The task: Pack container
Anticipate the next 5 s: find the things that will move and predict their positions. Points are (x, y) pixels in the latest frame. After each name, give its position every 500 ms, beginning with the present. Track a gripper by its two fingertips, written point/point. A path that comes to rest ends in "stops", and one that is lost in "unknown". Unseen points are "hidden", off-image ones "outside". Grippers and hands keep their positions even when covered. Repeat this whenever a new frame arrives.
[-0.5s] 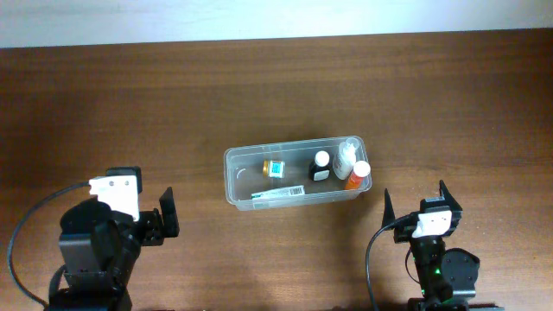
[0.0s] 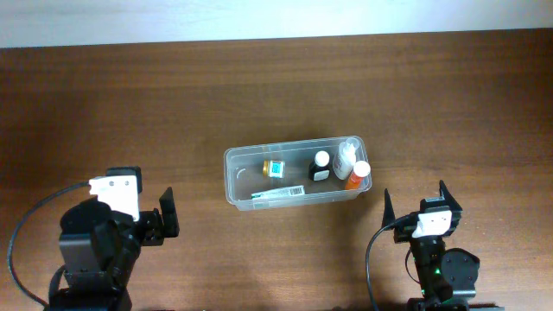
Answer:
left gripper: (114, 188)/(169, 187) (121, 192)/(175, 190) (128, 195)/(180, 193) (133, 198)/(185, 195) stops

